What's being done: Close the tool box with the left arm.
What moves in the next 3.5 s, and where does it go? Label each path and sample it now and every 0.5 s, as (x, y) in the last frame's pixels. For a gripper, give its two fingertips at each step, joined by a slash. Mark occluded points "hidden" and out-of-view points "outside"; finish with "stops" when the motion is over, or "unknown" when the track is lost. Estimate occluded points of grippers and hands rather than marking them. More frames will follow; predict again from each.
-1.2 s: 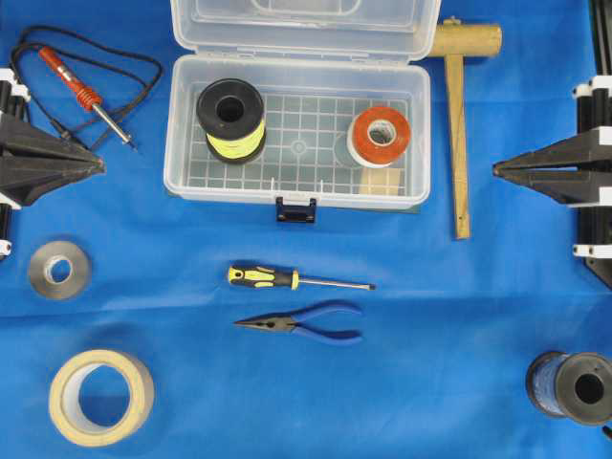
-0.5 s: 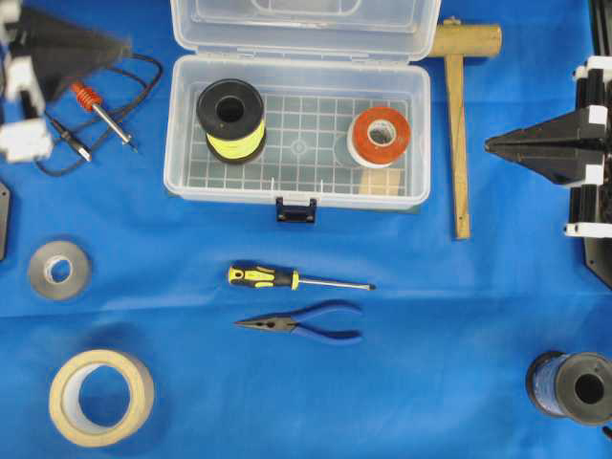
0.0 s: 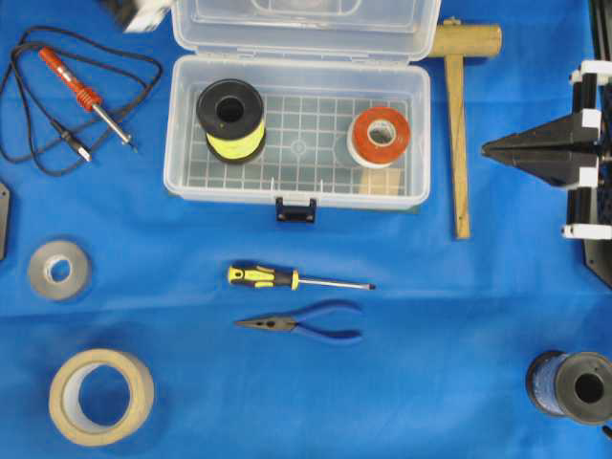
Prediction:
clear plastic tool box lid: (305, 13) (305, 13) (307, 16) (310, 20) (308, 43) (303, 81) (298, 112) (298, 112)
left gripper: outside outside outside (234, 0)/(247, 23) (209, 33)/(215, 68) (165, 92)/(158, 146) (121, 144)/(105, 214) (81, 161)/(74, 224)

